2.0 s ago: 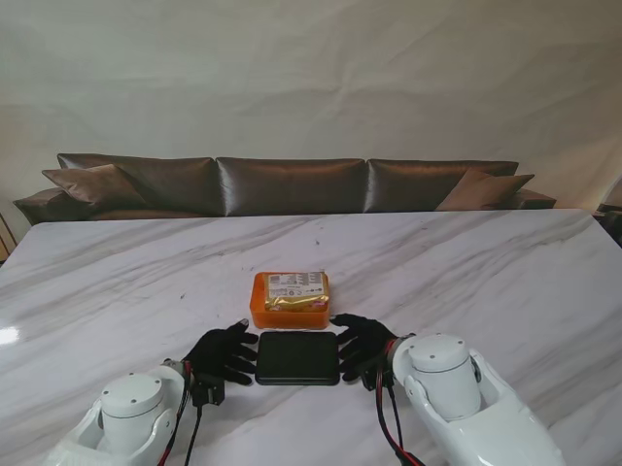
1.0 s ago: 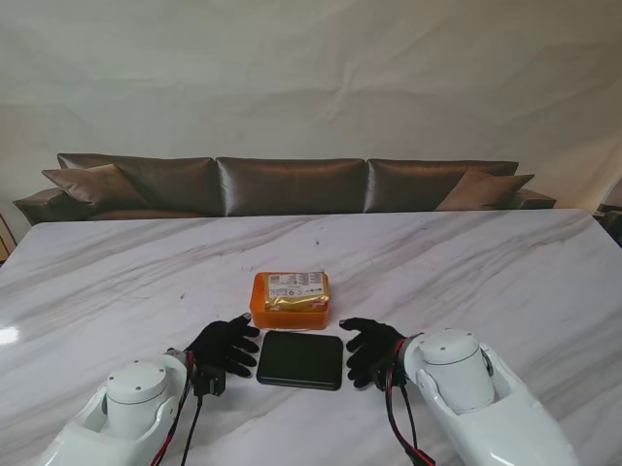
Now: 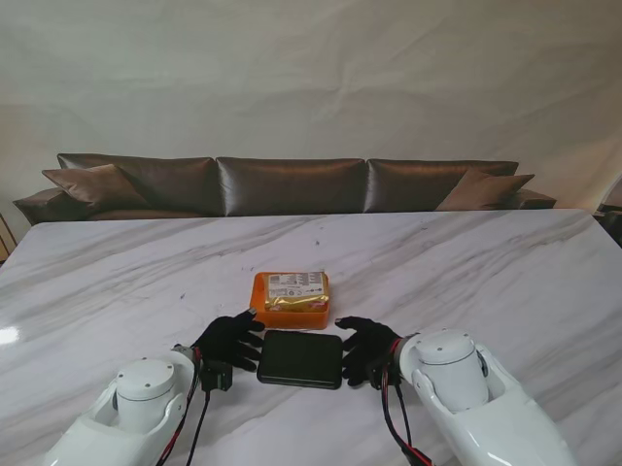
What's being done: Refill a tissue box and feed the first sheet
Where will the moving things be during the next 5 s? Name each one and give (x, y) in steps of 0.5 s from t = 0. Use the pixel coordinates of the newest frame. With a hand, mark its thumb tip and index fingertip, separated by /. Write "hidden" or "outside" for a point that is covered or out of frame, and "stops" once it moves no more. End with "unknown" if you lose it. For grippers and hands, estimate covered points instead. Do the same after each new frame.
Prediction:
dark green box lid: (300, 359) (299, 360) (299, 360) (298, 357) (297, 354) (296, 350) (295, 347) (294, 344) (293, 342) (291, 339) (287, 336)
left robot hand: (253, 311)/(264, 326) (254, 313)/(264, 327) (255, 312)/(265, 326) (255, 308)/(265, 323) (254, 303)/(264, 317) (252, 298)/(263, 313) (252, 294)/(263, 308) (252, 290)/(263, 304) (251, 288)/(262, 302) (249, 286)/(260, 300) (248, 282)/(257, 296)
right robot hand: (336, 321)/(342, 347) (334, 322)/(341, 348) (334, 321)/(341, 347) (333, 317)/(340, 343) (332, 314)/(339, 340) (331, 311)/(338, 337) (330, 309)/(337, 335) (330, 307)/(336, 333) (329, 306)/(336, 331) (327, 304)/(334, 328) (323, 301)/(331, 325)

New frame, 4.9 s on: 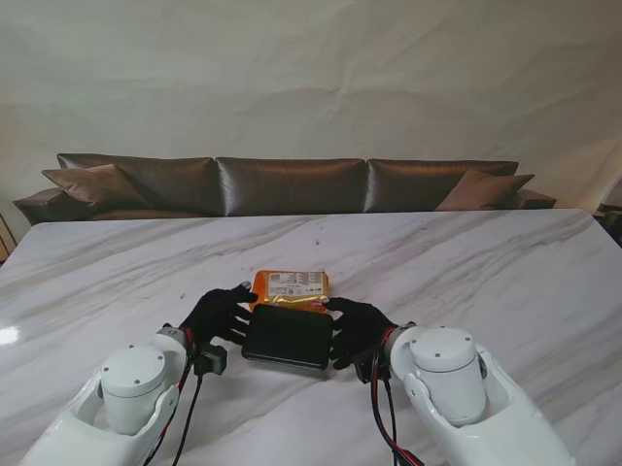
dark green box lid: (288, 337) (285, 331) (284, 322) (285, 310) (286, 300) (288, 290) stops
left robot hand: (248, 283)/(258, 297) (246, 277)/(256, 291) (246, 269)/(255, 282) (248, 257)/(257, 271) (249, 249)/(258, 263) (252, 239)/(261, 255) (253, 235)/(261, 251) (254, 237)/(263, 253) (254, 240)/(263, 257) stops
right robot hand: (324, 302)/(331, 326) (321, 296)/(330, 320) (320, 289)/(328, 313) (320, 276)/(328, 301) (319, 262)/(328, 289) (321, 252)/(329, 279) (324, 243)/(330, 271) stops

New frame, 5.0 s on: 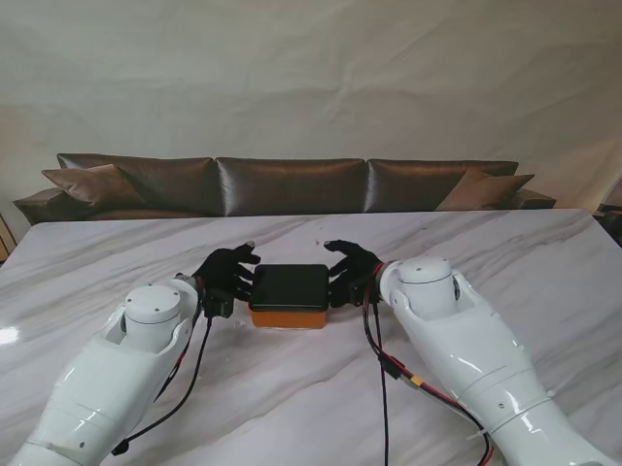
left robot hand: (252, 244)/(260, 259) (250, 246)/(259, 262) (248, 245)/(257, 260) (247, 243)/(256, 258) (245, 243)/(255, 259) (245, 246)/(254, 262) (247, 247)/(254, 264) (242, 247)/(250, 264) (234, 252)/(241, 270) (228, 264)/(230, 277) (222, 291)/(218, 281)
right robot hand: (325, 244)/(328, 273) (324, 246)/(327, 275) (321, 244)/(326, 273) (321, 242)/(325, 271) (320, 242)/(324, 270) (322, 242)/(325, 270) (328, 242)/(331, 271) (329, 243)/(332, 271) (332, 244)/(337, 272) (340, 256)/(350, 273) (335, 282)/(352, 283)

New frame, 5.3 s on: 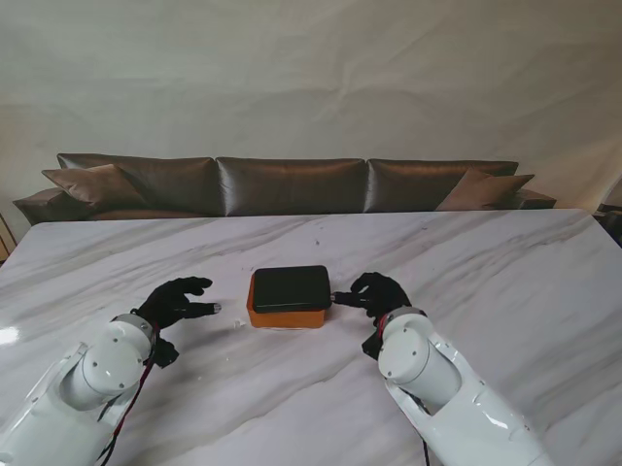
left robot hand: (219, 308)/(212, 282) (230, 327)/(221, 294) (239, 335)/(231, 299) (246, 334)/(238, 299) (250, 328)/(242, 294) (252, 327)/(244, 293) (251, 327)/(244, 293) (247, 326)/(242, 294) (244, 307)/(239, 289) (243, 292)/(238, 286) (251, 287)/(245, 288)
right robot hand: (331, 297)/(352, 289) (327, 310)/(346, 296) (323, 315)/(342, 301) (321, 315)/(339, 303) (318, 314)/(334, 304) (313, 314)/(328, 305) (312, 314)/(327, 305) (321, 305)/(337, 300) (324, 298)/(335, 295) (325, 292)/(333, 291) (324, 292)/(328, 293)

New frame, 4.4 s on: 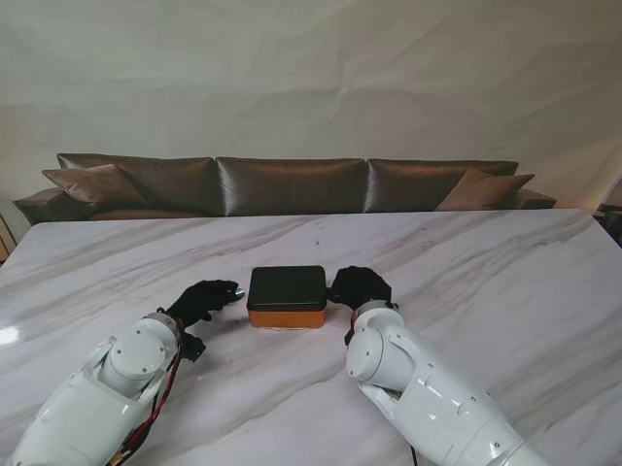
left robot hand: (242, 292)/(237, 285) (250, 287)/(244, 287) (255, 285)/(247, 290) (255, 288)/(247, 296) (255, 292)/(249, 302) (257, 291)/(250, 300) (258, 282)/(251, 291) (262, 275)/(257, 286) (263, 275)/(257, 288) stops
right robot hand: (326, 292)/(333, 291) (324, 292)/(329, 292) (322, 292)/(326, 294) (320, 294)/(324, 293) (321, 295)/(326, 291) (321, 291)/(332, 290) (317, 281)/(336, 288) (315, 278)/(331, 286) (317, 280)/(330, 284) stops

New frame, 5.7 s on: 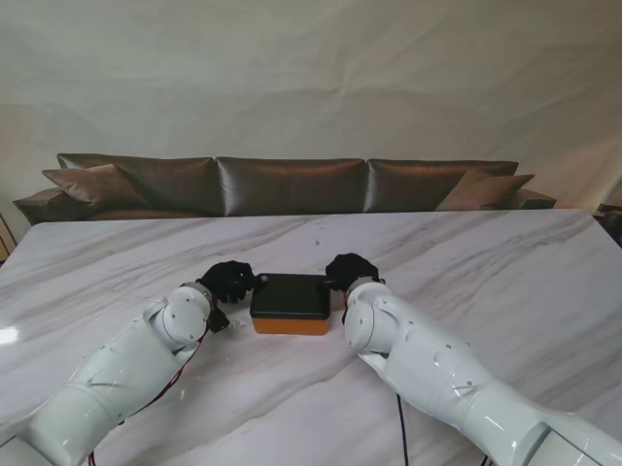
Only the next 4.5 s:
left robot hand: (265, 279)/(259, 289) (265, 281)/(257, 291) (263, 282)/(255, 292) (257, 273)/(254, 283) (258, 279)/(254, 277) (261, 299)/(253, 282) (261, 318)/(252, 292) (263, 332)/(253, 299) (270, 327)/(258, 296) (276, 323)/(261, 296)
right robot hand: (319, 284)/(328, 282) (319, 286)/(328, 284) (318, 286)/(330, 289) (320, 288)/(339, 293) (332, 309)/(355, 296) (333, 328)/(360, 304) (325, 336)/(351, 310) (317, 343)/(343, 316) (308, 339)/(332, 312) (310, 332)/(334, 309)

